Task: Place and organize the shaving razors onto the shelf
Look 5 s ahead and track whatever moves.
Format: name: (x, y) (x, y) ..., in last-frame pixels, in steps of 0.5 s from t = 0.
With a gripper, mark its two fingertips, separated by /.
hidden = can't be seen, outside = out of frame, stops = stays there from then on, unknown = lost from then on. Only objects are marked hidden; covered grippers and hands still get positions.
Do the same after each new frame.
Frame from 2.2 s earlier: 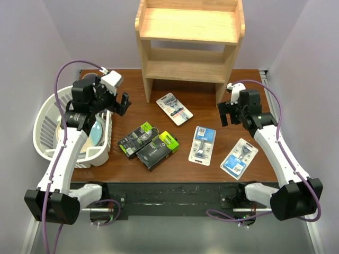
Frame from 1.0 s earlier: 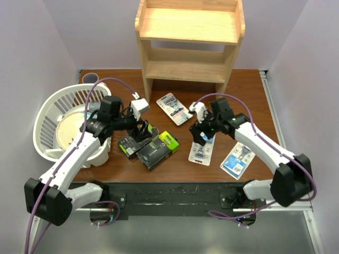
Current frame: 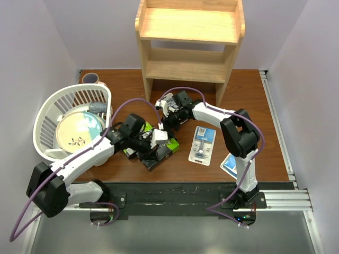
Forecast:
black and green razor box: (158, 151) (160, 149) (162, 148) (163, 149) (170, 144) (177, 137) (176, 134) (176, 133) (176, 133) (180, 130) (186, 127)
black and green razor box: (138, 140) (138, 139) (138, 139) (137, 138) stops
robot's left gripper: (159, 159)/(159, 159) (162, 164)/(162, 164) (159, 159)/(159, 159) (155, 162)/(155, 162) (156, 151)/(156, 151) (169, 136)/(169, 136) (158, 137)/(166, 142) (161, 151)/(168, 152) (167, 151)/(171, 150) (172, 148)/(172, 148) (180, 139)/(180, 139)
robot's right gripper: (162, 140)/(166, 131) (170, 138)/(173, 132) (174, 133)/(178, 125) (166, 138)/(168, 131) (187, 152)/(189, 146) (186, 152)/(190, 147) (179, 145)/(186, 142) (178, 145)/(186, 145) (178, 145)/(186, 146) (180, 144)/(189, 146) (182, 130)/(188, 140)

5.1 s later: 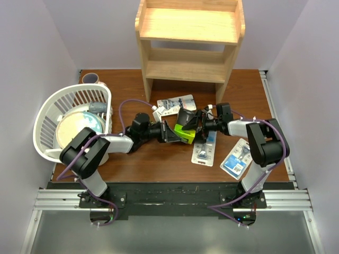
black and green razor box: (186, 126) (187, 115) (192, 91) (200, 77) (206, 68) (209, 63) (213, 63) (219, 65) (221, 62) (220, 58) (220, 58)
robot's left gripper: (181, 139)/(181, 139) (184, 136)/(184, 136) (190, 112)/(190, 112) (197, 96)/(197, 96) (204, 84)/(204, 84) (209, 80)/(209, 80) (217, 79)/(217, 79) (222, 85)/(222, 85) (219, 79)/(219, 79) (220, 75)/(220, 75) (218, 74)/(220, 75)
robot's right gripper: (182, 129)/(187, 140) (187, 124)/(191, 130) (193, 98)/(197, 102) (201, 84)/(205, 89) (210, 80)/(217, 88) (222, 88)/(230, 96) (227, 92)/(234, 101) (228, 94)/(235, 103) (228, 94)/(236, 104) (230, 94)/(237, 104) (231, 93)/(239, 102)

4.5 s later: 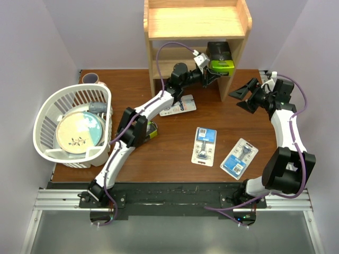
robot's left gripper: (220, 74)/(220, 74) (218, 74)/(220, 77) (201, 87)/(204, 93) (149, 120)/(157, 126) (137, 122)/(146, 126) (162, 132)/(167, 137) (148, 115)/(156, 125) (146, 118)/(153, 124) (174, 139)/(176, 145) (140, 128)/(151, 130) (135, 134)/(146, 133)
robot's right gripper: (230, 94)/(237, 104) (231, 92)/(239, 101) (230, 93)/(239, 101) (205, 103)/(215, 106) (204, 113)/(214, 115) (205, 115)/(216, 117) (206, 115)/(216, 117) (205, 116)/(215, 119) (205, 117)/(216, 119) (181, 121)/(191, 119) (156, 129)/(166, 125)

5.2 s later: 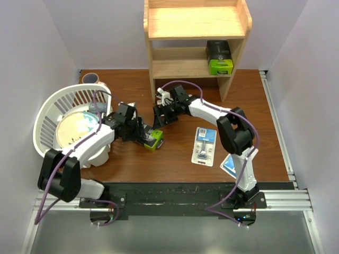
black and green razor box: (144, 134) (151, 132) (165, 133) (169, 134) (169, 134) (171, 134) (178, 130) (185, 129) (186, 127) (184, 126) (181, 115)
white Gillette razor pack: (176, 105) (176, 105) (185, 102) stops
robot's left gripper: (134, 139)/(145, 137) (139, 135)/(149, 134) (156, 129)/(166, 130) (148, 132)/(157, 132) (150, 150)/(155, 149) (158, 151)/(160, 150) (169, 141)/(169, 141) (177, 140)/(177, 140) (180, 138)/(180, 138) (182, 137)/(182, 137) (181, 133)/(181, 133)
robot's right gripper: (154, 129)/(163, 125) (155, 131)/(161, 129) (168, 143)/(175, 140) (172, 142)/(180, 138) (177, 139)/(185, 139) (178, 141)/(186, 142) (183, 131)/(192, 141) (182, 126)/(189, 138) (183, 124)/(189, 138) (184, 126)/(189, 139) (186, 120)/(191, 125)

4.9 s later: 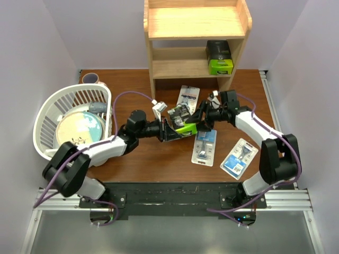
black and green razor box: (182, 121) (181, 88) (173, 74) (172, 71) (174, 69) (175, 69) (176, 66) stops
robot's left gripper: (181, 136)/(181, 136) (178, 110)/(178, 110) (169, 91)/(169, 91) (163, 84)/(163, 84) (166, 84)/(166, 84) (170, 84)/(170, 84) (171, 81)/(171, 81) (159, 80)/(168, 83) (124, 84)/(133, 85) (120, 89)/(128, 89) (119, 90)/(127, 89)
robot's right gripper: (186, 123)/(191, 129) (185, 99)/(190, 102) (177, 82)/(181, 86) (173, 78)/(180, 85) (183, 83)/(193, 86) (199, 106)/(214, 98) (205, 116)/(218, 104) (196, 111)/(207, 95) (176, 102)/(178, 87) (172, 90)/(173, 77) (176, 79)/(178, 67)

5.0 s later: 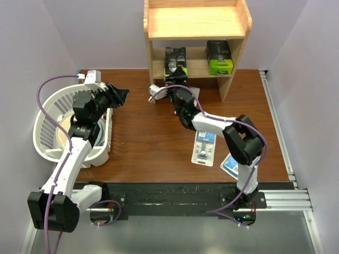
black and green razor box: (176, 65) (178, 59) (182, 61) (187, 63) (189, 67) (187, 67) (182, 66) (180, 65) (182, 66) (184, 68) (185, 68)
robot's left gripper: (119, 90)/(127, 90) (121, 90)/(128, 89) (123, 89)/(130, 88) (126, 82)/(133, 83) (132, 84)/(140, 86) (136, 83)/(144, 85) (137, 83)/(144, 85) (142, 85)/(149, 88) (160, 87)/(168, 92) (163, 79)/(171, 83) (168, 79)/(176, 84)
robot's right gripper: (176, 78)/(178, 67) (178, 75)/(181, 67) (190, 73)/(200, 70) (195, 71)/(201, 75) (176, 80)/(186, 90) (177, 84)/(183, 90) (168, 73)/(176, 81) (170, 73)/(181, 82) (176, 74)/(188, 81) (182, 76)/(195, 83) (187, 75)/(200, 80)

